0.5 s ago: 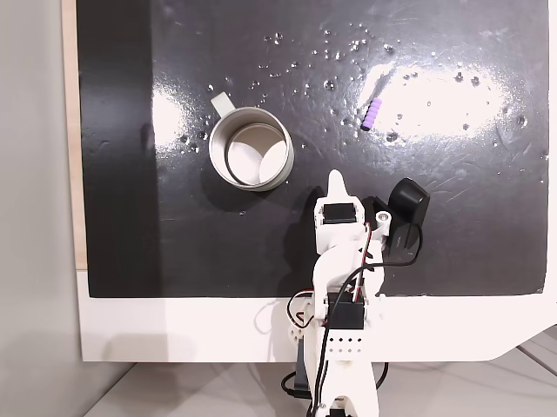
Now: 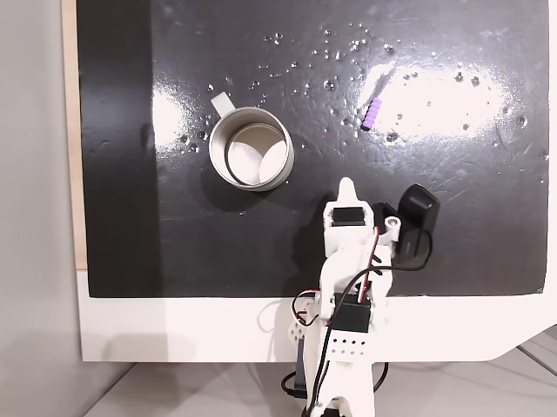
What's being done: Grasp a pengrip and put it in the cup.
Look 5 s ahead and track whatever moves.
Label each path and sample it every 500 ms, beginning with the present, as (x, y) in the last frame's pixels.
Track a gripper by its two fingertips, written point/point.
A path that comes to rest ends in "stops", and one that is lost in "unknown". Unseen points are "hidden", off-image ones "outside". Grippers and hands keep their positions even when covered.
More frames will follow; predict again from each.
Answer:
gripper: (349, 185)/(349, 185) (392, 214)/(392, 214) (424, 178)/(424, 177) (421, 134)/(391, 104) (387, 128)/(353, 98) (369, 128)/(346, 107) (374, 120)/(361, 108) (377, 117)/(377, 116) (389, 104)/(388, 103) (296, 130)/(295, 130) (244, 144)/(243, 143)

